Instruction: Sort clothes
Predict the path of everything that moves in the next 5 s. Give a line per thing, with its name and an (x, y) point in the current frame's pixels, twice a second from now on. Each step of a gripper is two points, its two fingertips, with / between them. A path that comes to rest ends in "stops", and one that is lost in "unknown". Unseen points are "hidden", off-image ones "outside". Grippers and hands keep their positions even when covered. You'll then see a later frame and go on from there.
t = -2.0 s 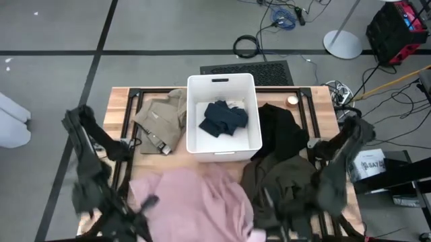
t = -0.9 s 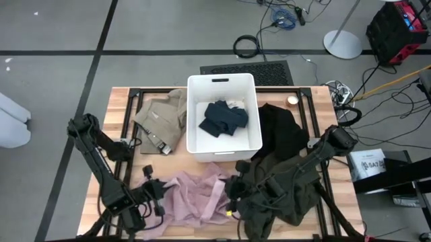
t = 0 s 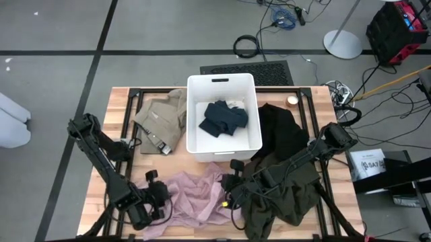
pink garment: (191, 200) (191, 200) (191, 200) (191, 200) (191, 200) (194, 200) (204, 199) (210, 199) stops
robot's left gripper: (171, 188)/(172, 196) (155, 180)/(158, 194) (150, 180)/(156, 191) (149, 183)/(155, 193) (152, 189)/(152, 189) (160, 189)/(160, 190) (195, 196)/(195, 197) (213, 195)/(213, 196) (217, 197)/(217, 198) (218, 195)/(218, 196) (218, 194)/(218, 198)
robot's right gripper: (217, 183)/(217, 183) (217, 184)/(217, 184) (217, 186)/(217, 186) (217, 185)/(217, 185) (217, 185)/(217, 185) (218, 184)/(218, 184) (215, 184)/(216, 183) (228, 186)/(229, 178) (233, 192)/(236, 185) (224, 198)/(228, 188) (221, 199)/(225, 185)

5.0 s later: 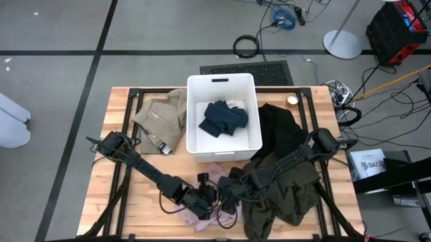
pink garment: (210, 200) (210, 200) (208, 199) (206, 198) (205, 198) (204, 198) (204, 199) (193, 188) (201, 156) (214, 118) (221, 113)
robot's left gripper: (218, 194)/(218, 198) (213, 188)/(213, 199) (196, 171)/(198, 182) (189, 155)/(193, 167) (198, 149)/(201, 163) (185, 121)/(186, 133) (179, 142)/(177, 154) (177, 137)/(176, 149) (175, 138)/(174, 150) (175, 131)/(177, 141) (172, 128)/(174, 139)
robot's right gripper: (221, 199)/(225, 185) (219, 195)/(224, 182) (217, 197)/(221, 184) (217, 192)/(218, 190) (216, 191)/(216, 190) (213, 193)/(213, 192) (214, 194)/(214, 194) (206, 187)/(206, 186) (218, 151)/(218, 151) (222, 99)/(222, 99) (229, 109)/(229, 108)

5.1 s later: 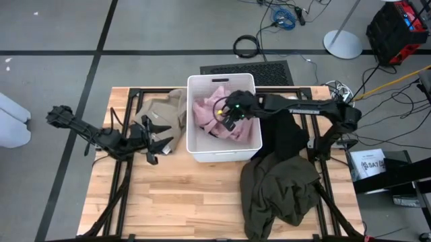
pink garment: (222, 116) (222, 127) (220, 134) (220, 134) (220, 135) (220, 135) (220, 135) (220, 135) (220, 135) (220, 134) (222, 130)
robot's left gripper: (172, 127)/(174, 138) (171, 127)/(173, 137) (171, 127)/(173, 137) (171, 127)/(173, 138) (171, 125)/(174, 136) (167, 120)/(173, 128) (173, 137)/(177, 145) (176, 139)/(180, 145) (172, 143)/(176, 149) (169, 136)/(174, 142) (164, 135)/(170, 142)
robot's right gripper: (227, 112)/(227, 111) (221, 131)/(221, 130) (219, 149)/(220, 148) (215, 138)/(216, 136) (216, 135)/(219, 125) (212, 111)/(217, 101) (221, 121)/(223, 109) (238, 129)/(243, 115) (240, 146)/(243, 130) (243, 154)/(247, 140) (244, 159)/(248, 145)

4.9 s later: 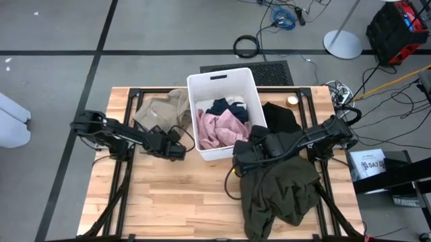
khaki pants: (162, 120) (162, 120) (162, 123) (174, 138) (185, 152) (189, 158) (189, 158) (191, 160) (193, 163) stops
robot's left gripper: (165, 135)/(171, 142) (167, 142)/(168, 143) (172, 149)/(172, 149) (180, 154)/(180, 154) (179, 148)/(179, 149) (178, 146)/(179, 147) (178, 146)/(179, 146) (178, 162)/(178, 165) (176, 179)/(176, 187) (170, 178)/(169, 185) (173, 182)/(172, 189)
robot's right gripper: (244, 157)/(248, 144) (245, 167)/(249, 153) (246, 173)/(251, 159) (235, 182)/(239, 167) (212, 189)/(215, 174) (205, 191)/(209, 177) (204, 186)/(205, 180) (210, 177)/(210, 177) (224, 169)/(224, 169) stops

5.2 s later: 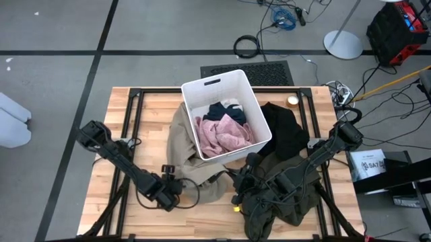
pink garment: (223, 136) (223, 136) (223, 136) (223, 148) (223, 152) stops
khaki pants: (193, 163) (194, 164) (197, 167) (202, 170) (201, 171) (180, 192) (193, 214) (195, 212) stops
white plastic bin: (225, 117) (225, 117) (224, 118) (220, 128) (218, 131) stops
navy garment: (224, 116) (224, 116) (224, 117) (217, 129) (215, 132) stops
robot's left gripper: (174, 183)/(173, 190) (175, 187)/(174, 189) (176, 189)/(176, 190) (162, 175)/(162, 176) (147, 153)/(146, 154) (116, 190)/(115, 190) (166, 200)/(165, 201) (189, 192)/(189, 192) (192, 191)/(192, 192) (195, 188)/(195, 189) (198, 185)/(198, 186)
robot's right gripper: (226, 169)/(226, 169) (226, 169)/(226, 169) (229, 170)/(229, 170) (239, 155)/(239, 155) (237, 144)/(237, 144) (238, 186)/(238, 186) (216, 188)/(216, 188) (199, 191)/(199, 191) (199, 194)/(198, 193) (201, 191)/(197, 178) (199, 192)/(195, 178)

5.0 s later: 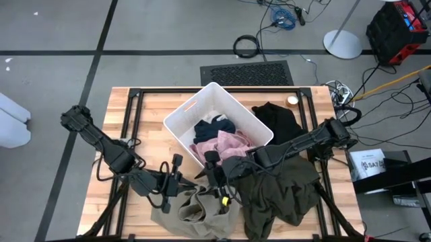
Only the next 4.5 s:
pink garment: (223, 153) (223, 153) (223, 152) (221, 148) (209, 128) (198, 109) (194, 105) stops
khaki pants: (196, 211) (195, 210) (202, 210) (207, 210) (207, 210) (207, 210) (207, 210) (206, 209) (205, 198) (202, 175)
white plastic bin: (218, 132) (218, 132) (219, 131) (215, 129) (198, 117) (180, 106) (175, 103) stops
navy garment: (215, 132) (215, 132) (215, 131) (212, 128) (193, 118) (174, 108) (169, 105) stops
robot's left gripper: (198, 185)/(198, 186) (194, 169)/(193, 177) (188, 152)/(188, 160) (188, 140)/(187, 146) (180, 127)/(180, 128) (176, 125)/(176, 126) (172, 121)/(172, 122) (166, 118)/(167, 124) (167, 110)/(167, 116) (158, 142)/(152, 148)
robot's right gripper: (199, 192)/(195, 178) (200, 185)/(200, 184) (229, 220)/(228, 218) (232, 219)/(231, 217) (232, 219)/(230, 217) (231, 219)/(230, 217) (232, 218)/(230, 217) (229, 214)/(228, 212) (216, 195)/(216, 193) (206, 144)/(206, 142)

